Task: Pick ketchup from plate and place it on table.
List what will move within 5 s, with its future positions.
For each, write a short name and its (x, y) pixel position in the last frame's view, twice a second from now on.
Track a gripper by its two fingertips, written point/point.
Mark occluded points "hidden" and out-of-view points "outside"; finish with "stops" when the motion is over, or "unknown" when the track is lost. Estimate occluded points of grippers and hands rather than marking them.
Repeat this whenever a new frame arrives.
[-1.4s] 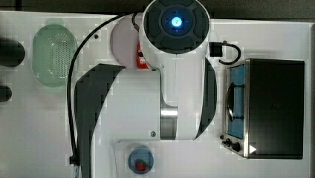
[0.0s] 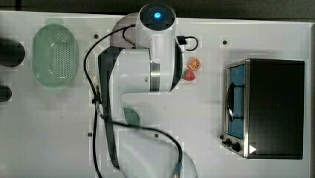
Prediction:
gripper: (161, 76)/(140, 64) (160, 65)/(139, 62) (159, 53)/(138, 51) (157, 51)/(138, 50) (155, 47)/(142, 46) (156, 52)/(142, 52) (162, 43)/(146, 42) (184, 48)/(165, 45) (188, 89)/(171, 85) (178, 106)/(164, 103) (179, 104)/(160, 99)

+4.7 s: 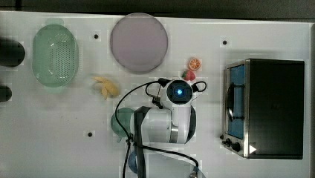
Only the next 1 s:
gripper: (177, 108)/(162, 104) (181, 98)/(161, 92) (186, 73)/(166, 59)

